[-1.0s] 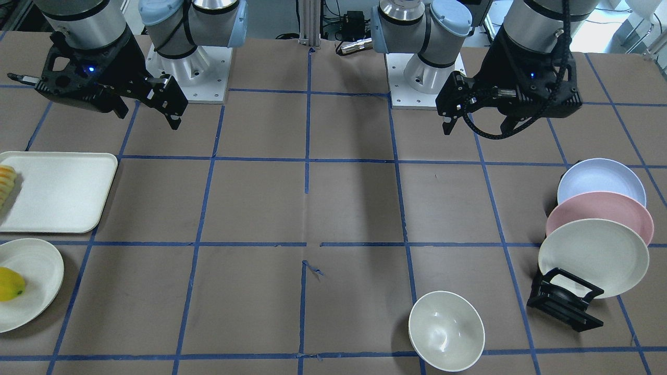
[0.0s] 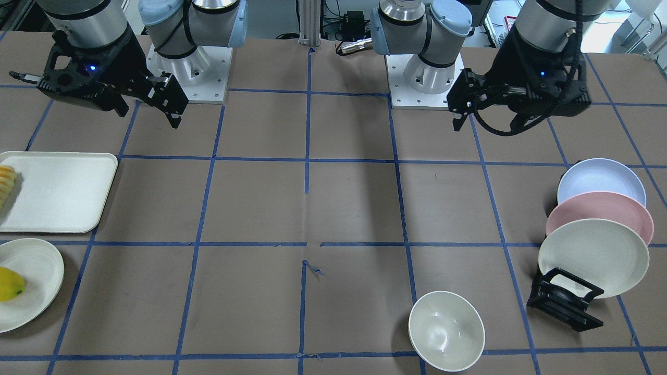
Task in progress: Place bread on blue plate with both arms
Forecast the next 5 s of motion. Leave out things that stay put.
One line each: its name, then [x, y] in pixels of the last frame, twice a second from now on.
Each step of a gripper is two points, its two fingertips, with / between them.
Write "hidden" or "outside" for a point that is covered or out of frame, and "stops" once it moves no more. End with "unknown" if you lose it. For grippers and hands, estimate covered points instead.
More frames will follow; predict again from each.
blue plate: [601, 189] [601, 189] [601, 189] [601, 189] [601, 189] [601, 189] [601, 189] [601, 189] [605, 189] [592, 183] [531, 175]
ridged golden bread: [2, 186] [2, 186] [2, 186] [2, 186] [2, 186] [2, 186] [2, 184] [2, 182] [2, 172] [13, 163] [42, 166]
robot's left gripper: [510, 130]/[458, 128] [606, 115]/[557, 124] [663, 111]/[631, 130] outside/[647, 152] [651, 149]/[633, 169] [636, 159]/[621, 177] [627, 167]/[617, 178] [624, 173]/[621, 176] [630, 176]/[630, 176] [645, 159]/[645, 159] [629, 113]/[629, 113]
robot's right gripper: [176, 125]/[128, 114] [156, 132]/[107, 122] [84, 148]/[34, 145] [21, 179]/outside outside outside [3, 200]/outside [0, 200]/outside outside outside [16, 178]/[11, 177]

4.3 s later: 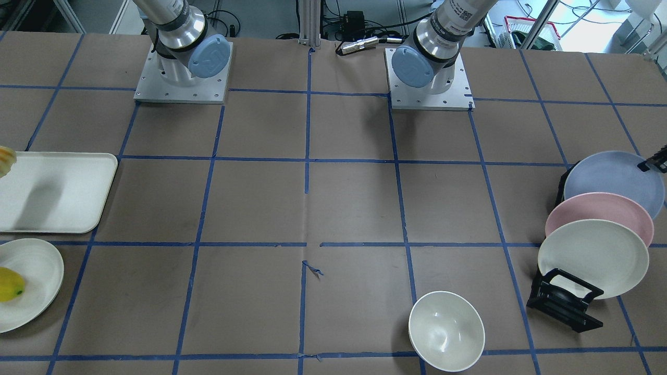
blue plate: [614, 186] [552, 178] [491, 169] [430, 160] [383, 178] [337, 198] [297, 215] stops
ridged golden bread: [2, 162] [32, 165] [62, 168] [92, 171] [141, 178] [191, 186] [239, 194] [269, 205] [284, 208] [295, 210] [298, 212]
robot's left gripper: [641, 168]/[641, 168] [640, 131]/[640, 131] [592, 106]/[592, 106] [479, 148]/[479, 148] [376, 189]/[376, 189] [341, 204]/[341, 204] [339, 217]/[333, 215] [370, 213]/[339, 207] [419, 175]/[379, 169] [479, 141]/[429, 134] [484, 138]/[432, 133]
robot's right gripper: outside [1, 182]/outside [50, 176]/[45, 176] [92, 176]/[87, 175] [148, 178]/[143, 177] [203, 186]/[198, 185] [242, 196]/[237, 196] [271, 207]/[267, 206] [289, 210]/[285, 210] [298, 211]/[294, 211] [304, 214]/[300, 214]

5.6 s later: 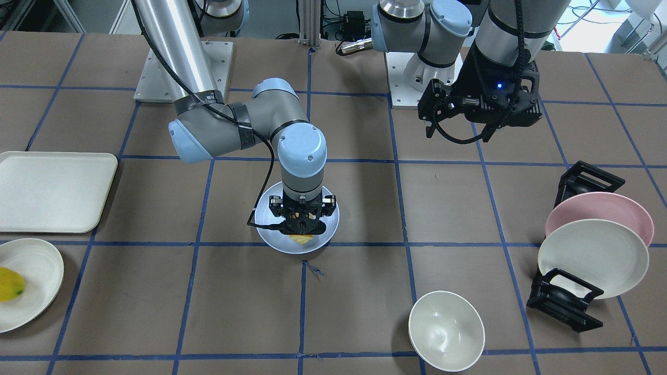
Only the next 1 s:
robot's right gripper: [315, 217]/[290, 217] [316, 211]/[278, 211] [246, 187]/[201, 183]

